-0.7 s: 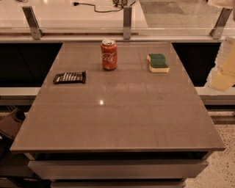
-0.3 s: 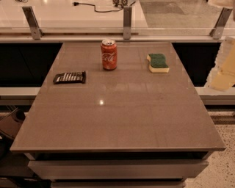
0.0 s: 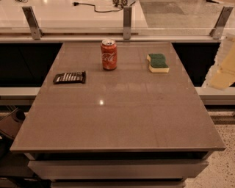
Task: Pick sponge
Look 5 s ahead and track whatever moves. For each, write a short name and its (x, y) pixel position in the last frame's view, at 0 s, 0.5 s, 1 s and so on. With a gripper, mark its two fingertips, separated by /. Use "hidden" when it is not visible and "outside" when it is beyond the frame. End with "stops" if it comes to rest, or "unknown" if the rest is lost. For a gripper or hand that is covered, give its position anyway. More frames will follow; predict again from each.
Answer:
robot gripper: (205, 89)/(210, 0) (192, 85)/(212, 7) (181, 80)/(209, 22) (170, 74)/(204, 41) (165, 70)/(200, 47) (161, 67)/(197, 46) (156, 65)/(191, 45) (150, 65)/(184, 43) (147, 67)/(179, 46) (147, 69)/(176, 50) (145, 70)/(174, 52)

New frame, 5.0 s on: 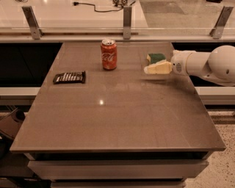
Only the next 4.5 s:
green and yellow sponge: (158, 63) (158, 63) (158, 63) (158, 63) (158, 63) (158, 62) (158, 62) (159, 60) (162, 56) (163, 53)
robot gripper: (145, 70)/(174, 52) (146, 71)/(173, 54) (146, 72)/(173, 57) (146, 72)/(171, 58) (148, 69)/(166, 59) (150, 67)/(166, 59) (150, 67)/(165, 59) (151, 65)/(166, 58) (155, 60)/(170, 53) (155, 57)/(170, 49)

